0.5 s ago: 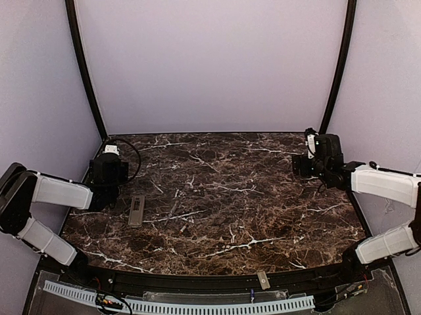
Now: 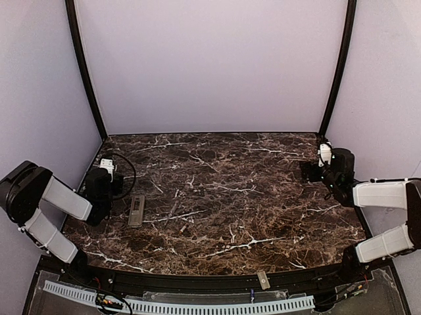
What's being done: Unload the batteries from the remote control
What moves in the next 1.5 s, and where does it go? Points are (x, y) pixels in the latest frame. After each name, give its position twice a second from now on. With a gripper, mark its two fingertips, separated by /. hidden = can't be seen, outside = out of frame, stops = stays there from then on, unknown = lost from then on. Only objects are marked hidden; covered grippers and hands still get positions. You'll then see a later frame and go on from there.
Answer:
robot's right gripper: (301, 162)/(324, 159) (301, 166)/(323, 161) (307, 165)/(328, 159) (312, 166)/(333, 163)

